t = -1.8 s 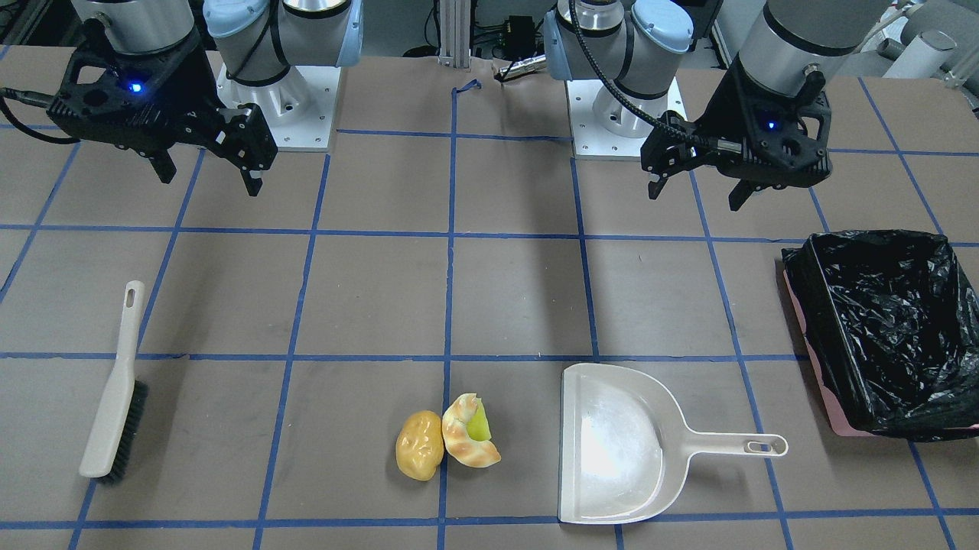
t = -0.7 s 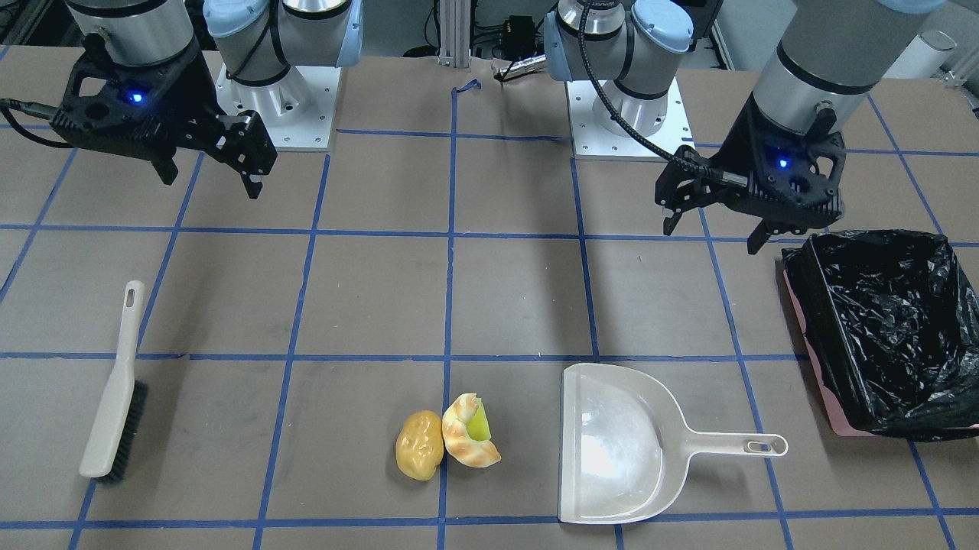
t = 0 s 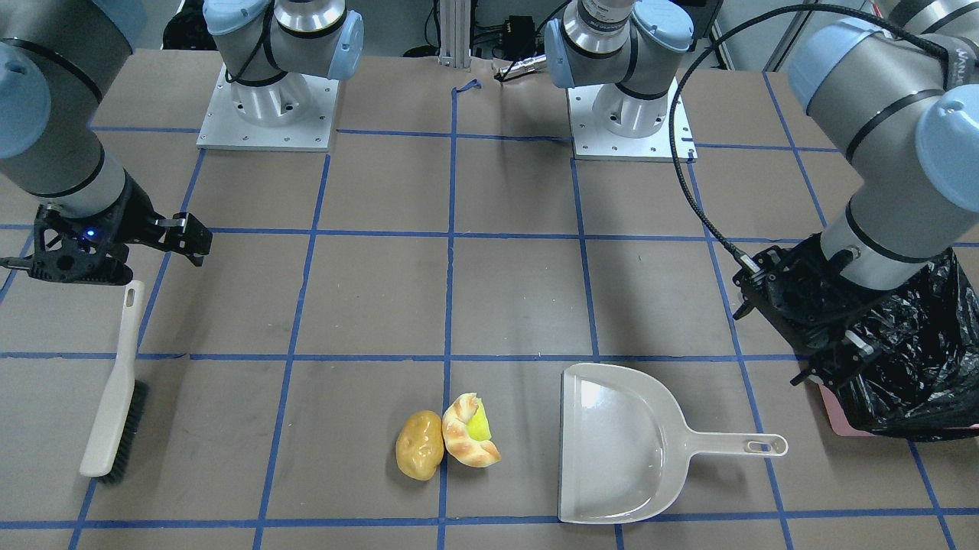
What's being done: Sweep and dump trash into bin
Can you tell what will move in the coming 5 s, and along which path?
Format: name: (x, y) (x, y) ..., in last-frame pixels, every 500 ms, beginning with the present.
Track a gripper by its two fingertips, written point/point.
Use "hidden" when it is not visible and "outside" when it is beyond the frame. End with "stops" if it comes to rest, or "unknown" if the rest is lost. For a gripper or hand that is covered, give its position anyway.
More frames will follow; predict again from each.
white hand brush with black bristles: (116, 391) (116, 391) (116, 391) (116, 391) (117, 391) (147, 395) (200, 403) (254, 410) (300, 414) (337, 415) (375, 415)
robot's left gripper: (789, 379)/(737, 320) (775, 437)/(753, 369) (745, 451)/(733, 385) (721, 455)/(713, 393) (714, 461)/(707, 399) (711, 468)/(703, 406) (715, 471)/(706, 410) (702, 459)/(698, 425) (696, 460)/(692, 424) (685, 454)/(683, 429) (681, 444)/(681, 438)
robot's right gripper: (200, 261)/(131, 258) (160, 294)/(94, 291) (163, 316)/(101, 316) (165, 314)/(116, 314) (150, 316)/(133, 316) (147, 319)/(129, 319) (194, 321)/(175, 322) (275, 326)/(257, 324) (331, 333)/(314, 330) (372, 334)/(356, 330) (409, 336)/(394, 333)

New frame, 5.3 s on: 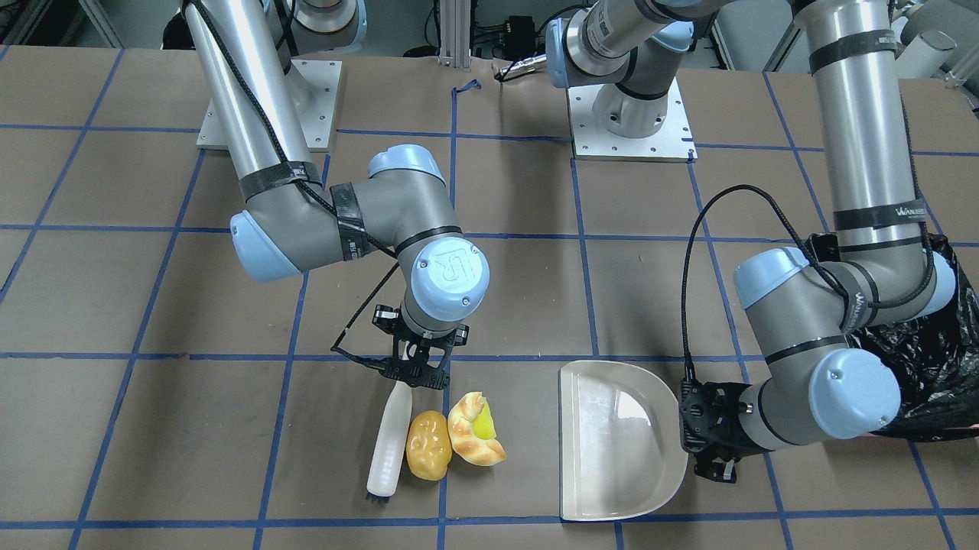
white hand brush with black bristles: (396, 416) (410, 416) (430, 413) (451, 410) (472, 407) (494, 404) (521, 400) (547, 397) (570, 390) (581, 381) (587, 371)
golden-brown potato: (428, 445) (442, 446) (461, 447) (481, 449) (500, 451) (519, 457) (546, 469) (572, 481) (589, 483) stops
croissant: (473, 431) (485, 429) (504, 431) (524, 431) (542, 431) (562, 436) (597, 456) (633, 475) (643, 477) stops
yellow sponge piece: (483, 420) (496, 420) (513, 420) (533, 422) (551, 423) (567, 427) (592, 443) (617, 459) (625, 458) stops
robot's right gripper: (422, 339)/(406, 335) (438, 340)/(423, 336) (461, 339)/(446, 335) (479, 337)/(464, 333) (500, 332)/(485, 328) (521, 331)/(506, 327) (545, 331)/(529, 328) (570, 328)/(554, 326) (590, 323)/(575, 320) (612, 313)/(596, 312) (625, 308)/(609, 306)

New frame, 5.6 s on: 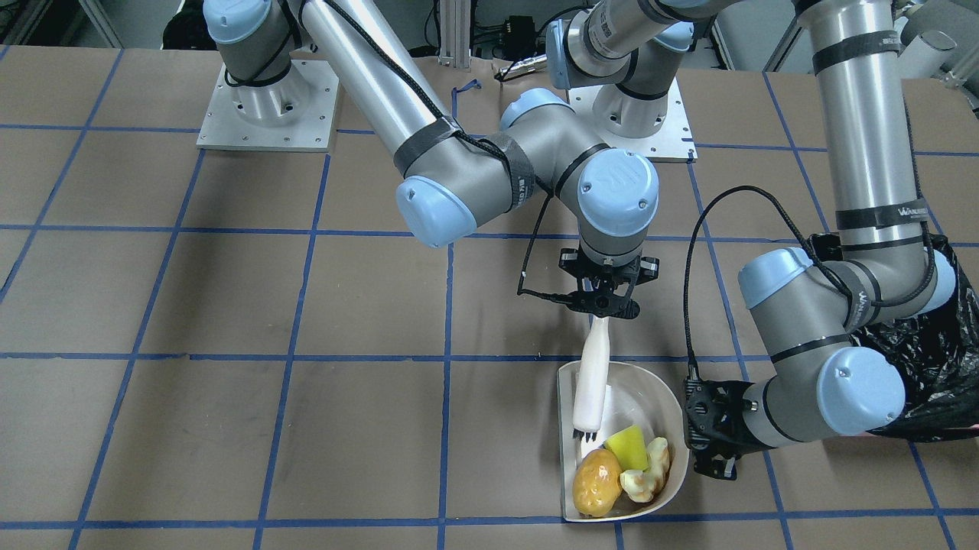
white hand brush with black bristles: (593, 359) (491, 362) (387, 368) (280, 380) (173, 393) (96, 402) (100, 401) (105, 400) (112, 401) stops
white dustpan: (642, 442) (642, 442) (655, 440) (694, 432) (732, 424) (779, 402) (851, 340) (922, 278) (943, 239) (944, 222) (942, 213)
golden-brown potato: (597, 481) (596, 484) (611, 484) (660, 479) (708, 473) (766, 452) (848, 386) (930, 321) (950, 280) (944, 264) (935, 255)
croissant: (647, 472) (646, 474) (661, 471) (706, 460) (751, 448) (805, 422) (880, 353) (955, 284) (975, 243) (975, 229) (973, 223)
yellow sponge piece: (627, 449) (626, 451) (639, 449) (681, 439) (722, 429) (773, 405) (851, 341) (928, 278) (949, 239) (948, 222) (944, 214)
robot's left gripper: (680, 442)/(679, 436) (677, 444)/(676, 438) (678, 447)/(677, 441) (687, 443)/(686, 437) (734, 428)/(732, 421) (818, 386)/(815, 380) (905, 320)/(901, 314) (967, 255)/(963, 250) outside outside/(977, 193) outside
robot's right gripper: (611, 276)/(595, 274) (552, 274)/(536, 270) (421, 287)/(405, 283) (289, 298)/(271, 296) (171, 315)/(152, 314) (128, 327)/(110, 327) (130, 327)/(112, 328) (135, 325)/(117, 326) (143, 327)/(111, 328) (149, 327)/(101, 328) (140, 328)/(82, 327)

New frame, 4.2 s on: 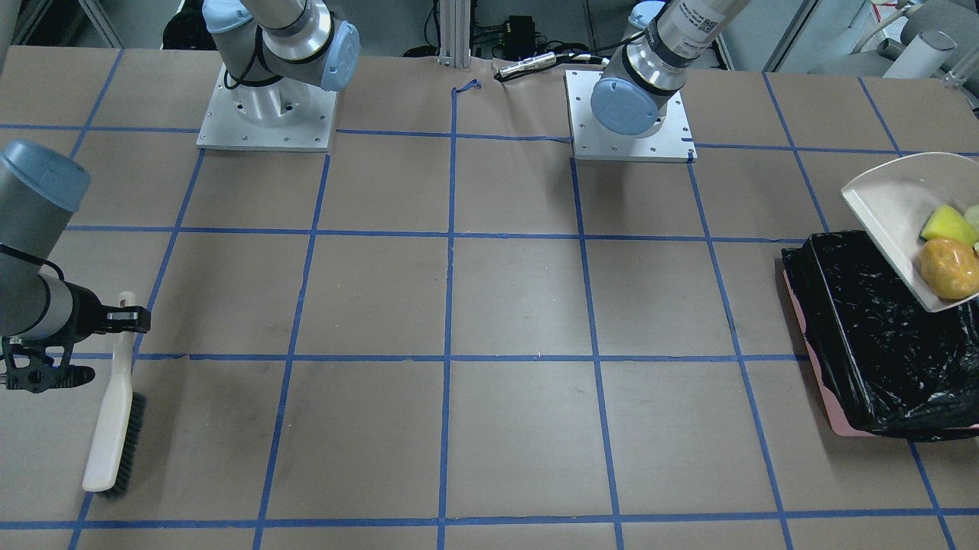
white dustpan: (945, 228) (944, 218) (944, 212) (947, 210) (951, 208) (954, 206) (936, 219) (890, 253) (843, 286) (774, 333) (703, 381)
golden-brown potato: (950, 269) (941, 261) (929, 257) (911, 264) (893, 271) (859, 295) (837, 310) hidden hidden hidden hidden
croissant: (976, 232) (974, 227) (971, 226) (963, 234) (956, 243) (890, 273) (846, 293) hidden hidden hidden hidden
yellow sponge piece: (950, 228) (946, 219) (941, 216) (933, 224) (925, 231) hidden hidden hidden hidden hidden hidden
robot's left gripper: outside/(977, 205) outside outside outside outside outside outside outside (902, 288)/(899, 282) (788, 376)/(787, 369) (706, 437)/(705, 431)
robot's right gripper: (147, 327)/(107, 328) (149, 327)/(99, 328) (125, 320)/(61, 319) (100, 255)/(21, 251) (226, 222)/(145, 210) (286, 193)/(204, 183) (288, 179)/(208, 174) (289, 184)/(208, 179) stops

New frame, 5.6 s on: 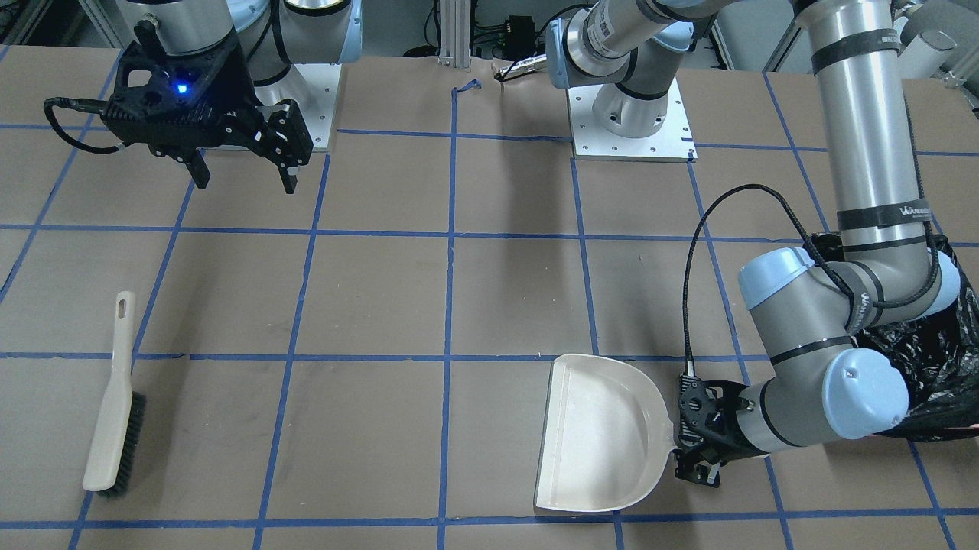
white dustpan: (623, 435) (630, 436) (636, 437) stops
robot's left gripper: (662, 449)/(662, 443) (670, 449)/(670, 443) (675, 446)/(675, 440) (677, 446)/(676, 440) (683, 444)/(682, 436) (687, 461)/(682, 418) (706, 452)/(698, 404) (738, 396)/(715, 345) (756, 312)/(704, 265) (744, 251)/(673, 217) (721, 213)/(646, 193)

